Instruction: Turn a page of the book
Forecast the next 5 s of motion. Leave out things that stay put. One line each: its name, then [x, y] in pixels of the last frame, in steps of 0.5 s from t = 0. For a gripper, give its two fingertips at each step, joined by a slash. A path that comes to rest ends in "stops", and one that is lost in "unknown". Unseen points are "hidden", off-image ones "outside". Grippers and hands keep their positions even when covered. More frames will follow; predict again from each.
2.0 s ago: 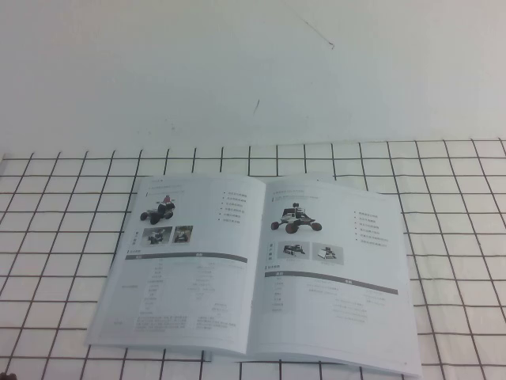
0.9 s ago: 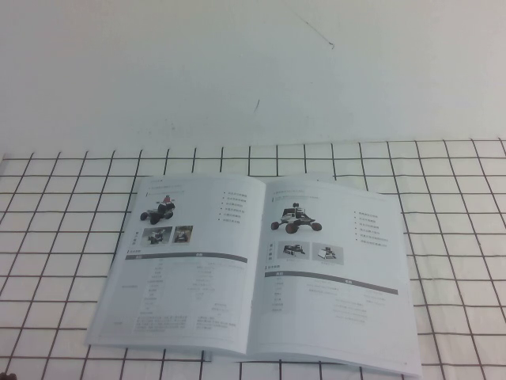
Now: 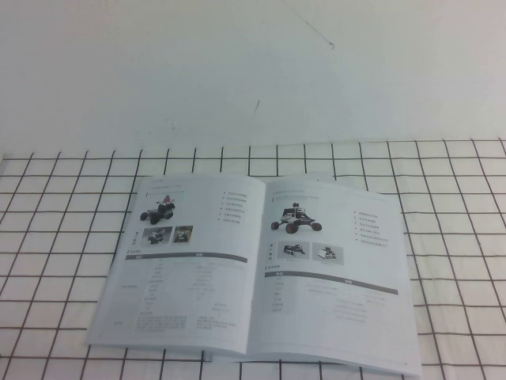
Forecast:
robot's left gripper: outside outside outside outside outside outside [132, 258]/[132, 258] [221, 261]/[221, 261] [248, 291]/[248, 291] [239, 309]/[239, 309] [239, 309]/[239, 309]
robot's right gripper: outside outside outside outside outside outside [463, 237]/[463, 237] [430, 256]/[433, 254] [410, 280]/[432, 276] [392, 285]/[413, 283] [388, 292]/[409, 291]

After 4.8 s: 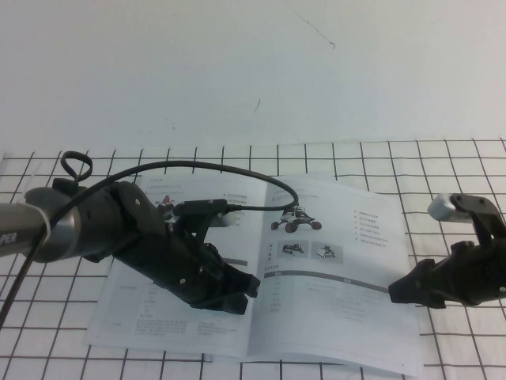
printed book page: [334, 271] [334, 271] [327, 266] [318, 255] [303, 239] [290, 223] [290, 217] [301, 219] [266, 222] [206, 231] [187, 268]
robot's left gripper: [239, 309]/[239, 309] [239, 309]/[239, 309] [240, 308]/[240, 308] [240, 308]/[240, 308] [240, 309]/[240, 309] [241, 308]/[241, 308] [253, 269]/[253, 269] [244, 199]/[244, 199] [197, 100]/[197, 100] [172, 119]/[172, 119] [118, 111]/[118, 111]
robot's right gripper: [393, 295]/[415, 293] [386, 293]/[406, 293] [388, 294]/[409, 293] [349, 283]/[367, 284] [326, 252]/[335, 254] [321, 227]/[327, 228] [319, 218]/[325, 219] [318, 219]/[324, 220] [260, 233]/[265, 228] [194, 257]/[198, 243] [262, 182]/[262, 181]

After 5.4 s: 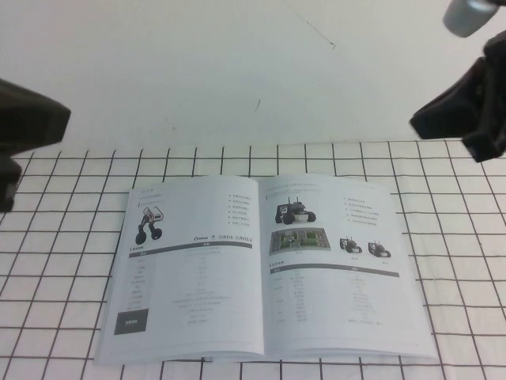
robot's left gripper: [64, 122]/[64, 122] [56, 265]/[56, 265] [59, 308]/[59, 308] [68, 331]/[69, 331] outside outside outside outside stops
robot's right gripper: [418, 126]/[418, 126] outside outside outside outside outside outside outside outside outside outside

